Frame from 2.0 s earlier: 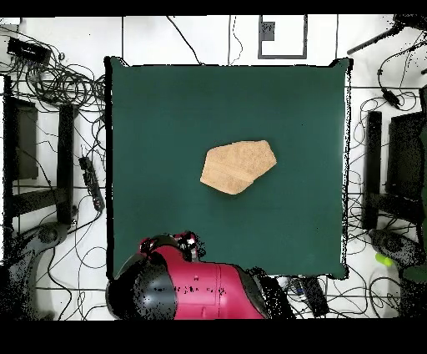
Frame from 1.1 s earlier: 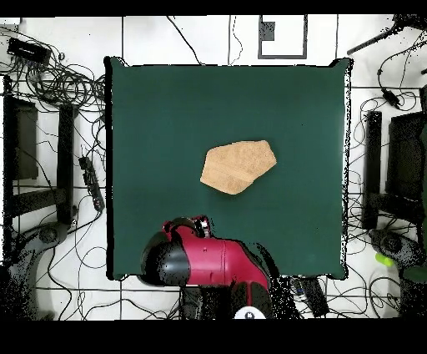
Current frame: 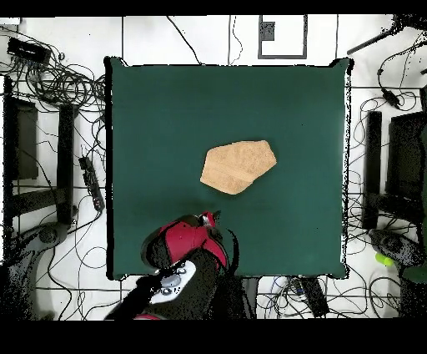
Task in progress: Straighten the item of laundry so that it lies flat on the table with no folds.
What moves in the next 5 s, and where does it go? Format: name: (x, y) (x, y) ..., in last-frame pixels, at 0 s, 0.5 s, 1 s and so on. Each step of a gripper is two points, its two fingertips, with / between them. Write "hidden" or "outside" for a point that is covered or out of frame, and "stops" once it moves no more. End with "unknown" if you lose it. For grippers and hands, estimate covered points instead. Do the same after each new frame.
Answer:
gripper: (206, 216)/(217, 213) (222, 208)/(232, 203) (230, 192)/(238, 188) (228, 174)/(235, 169) (225, 166)/(232, 161) (229, 161)/(238, 157) (223, 158)/(233, 155) (205, 158)/(215, 155) (198, 158)/(206, 155) (199, 154)/(207, 151) (203, 154)/(210, 150)

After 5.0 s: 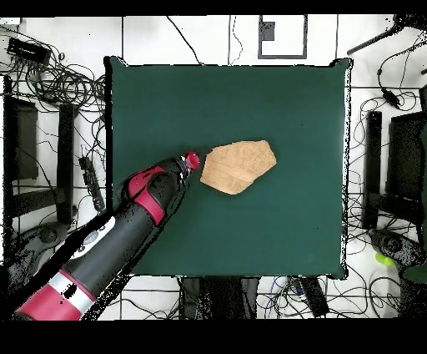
tan towel: (237, 166) (237, 166) (238, 166) (238, 166) (239, 166) (242, 167) (244, 167) (252, 167) (260, 170) (258, 174) (242, 183)
gripper: (203, 154)/(210, 150) (206, 157)/(213, 153) (211, 158)/(218, 154) (212, 158)/(220, 155) (214, 160)/(222, 157) (219, 163)/(227, 160) (225, 162)/(225, 162) (234, 164)/(234, 164) (242, 169)/(242, 169) (239, 178)/(239, 178) (213, 191)/(213, 191)

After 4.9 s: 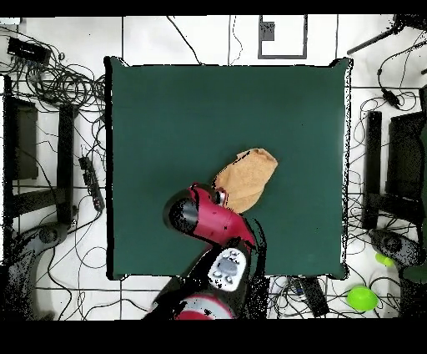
tan towel: (245, 181) (228, 190) (221, 193) (217, 194) (211, 195) (205, 194) (199, 186) (196, 176) (198, 156) (196, 142) (191, 144)
gripper: (220, 186)/(220, 186) (196, 205)/(196, 205) (196, 208)/(196, 208) (193, 211)/(193, 211) (191, 213)/(191, 213) (194, 209)/(194, 209) (192, 202)/(192, 202) (188, 191)/(188, 191) (196, 170)/(196, 170) (202, 150)/(202, 150) (188, 154)/(188, 154)

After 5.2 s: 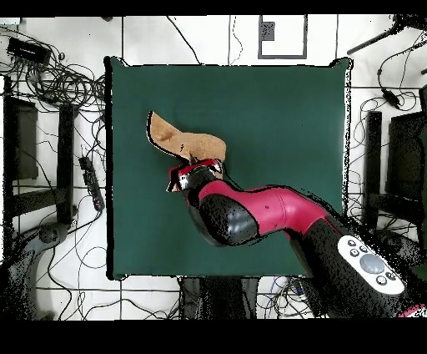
tan towel: (189, 146) (175, 148) (174, 150) (172, 154) (173, 156) (175, 165) (178, 179) (182, 190) (207, 182) (216, 176) (223, 170)
gripper: (185, 155)/(185, 155) (179, 149)/(179, 149) (169, 150)/(169, 150) (166, 155)/(166, 155) (169, 157)/(169, 157) (175, 164)/(175, 164) (174, 177)/(174, 177) (185, 186)/(185, 186) (218, 179)/(218, 179) (241, 166)/(241, 166) (253, 160)/(253, 160)

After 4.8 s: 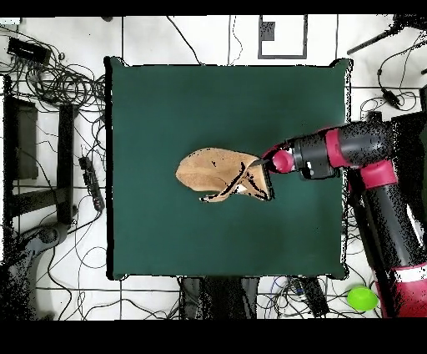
tan towel: (221, 173) (225, 166) (235, 154) stops
gripper: (249, 162)/(249, 162) (256, 158)/(260, 154) (262, 156)/(266, 152) (260, 157)/(264, 153) (254, 158)/(261, 153) (253, 132)/(263, 126) (251, 125)/(262, 118) (251, 128)/(262, 120) (271, 129)/(282, 121) (291, 134)/(303, 127) (300, 155)/(312, 148)

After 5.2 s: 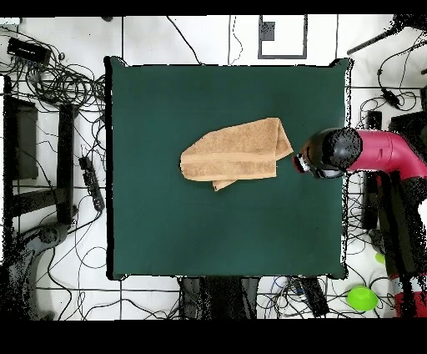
gripper: (299, 165)/(311, 160) (292, 171)/(304, 167) (281, 174)/(293, 170) (273, 163)/(284, 160) (271, 159)/(283, 157) (271, 159)/(283, 157) (271, 159)/(283, 157) (272, 159)/(283, 156) stops

